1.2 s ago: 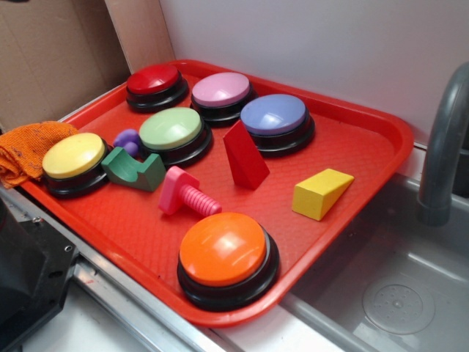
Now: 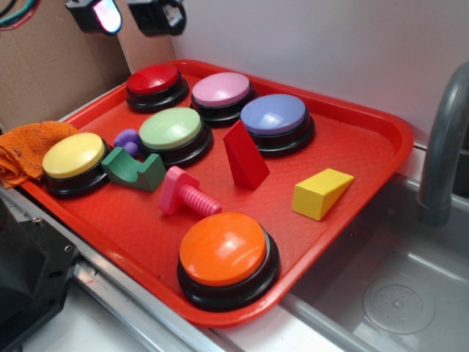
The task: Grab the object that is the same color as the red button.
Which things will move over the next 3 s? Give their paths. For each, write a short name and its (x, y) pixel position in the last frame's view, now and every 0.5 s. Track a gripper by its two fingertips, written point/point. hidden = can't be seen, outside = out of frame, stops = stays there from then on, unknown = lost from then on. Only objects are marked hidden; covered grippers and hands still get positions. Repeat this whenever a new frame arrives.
red triangular block: (245, 157) (245, 157) (245, 157) (245, 157) (240, 151) (210, 102) (155, 26)
robot's right gripper: (122, 40)/(171, 40) (181, 101)/(234, 109) (210, 139)/(261, 152) (220, 153)/(269, 167) (232, 149)/(257, 156) (216, 107)/(236, 112) (159, 25)/(179, 26)

